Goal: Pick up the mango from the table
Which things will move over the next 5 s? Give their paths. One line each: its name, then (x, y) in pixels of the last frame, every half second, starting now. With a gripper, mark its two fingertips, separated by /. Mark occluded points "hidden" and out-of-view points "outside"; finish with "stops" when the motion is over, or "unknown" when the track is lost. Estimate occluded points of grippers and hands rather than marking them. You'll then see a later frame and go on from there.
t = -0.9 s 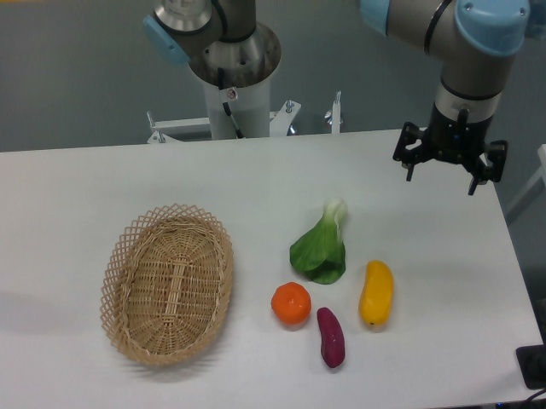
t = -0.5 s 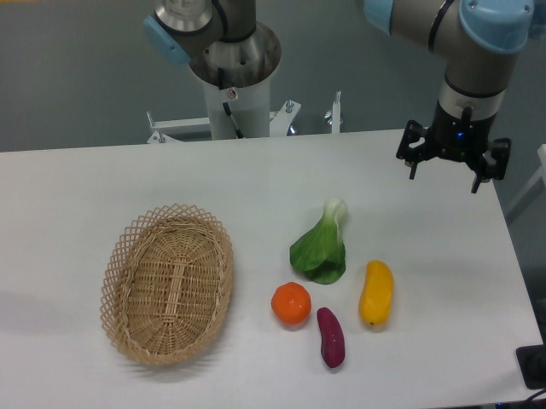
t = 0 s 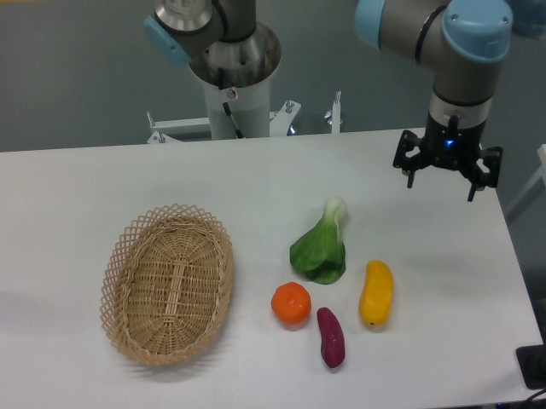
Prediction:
yellow mango: (376, 293) (376, 293) (376, 293) (376, 293) (376, 293) (376, 293) (376, 293) (382, 296) (391, 295) (413, 298) (419, 290)
gripper: (468, 196)/(413, 185) (439, 209)/(388, 198) (423, 249)/(373, 242) (436, 285)/(386, 280) (411, 300)/(364, 292) (406, 300)/(359, 293) (397, 300)/(359, 295) (396, 303)/(369, 299) (396, 299)/(379, 298) (436, 304)/(415, 306) (436, 290)/(413, 294)

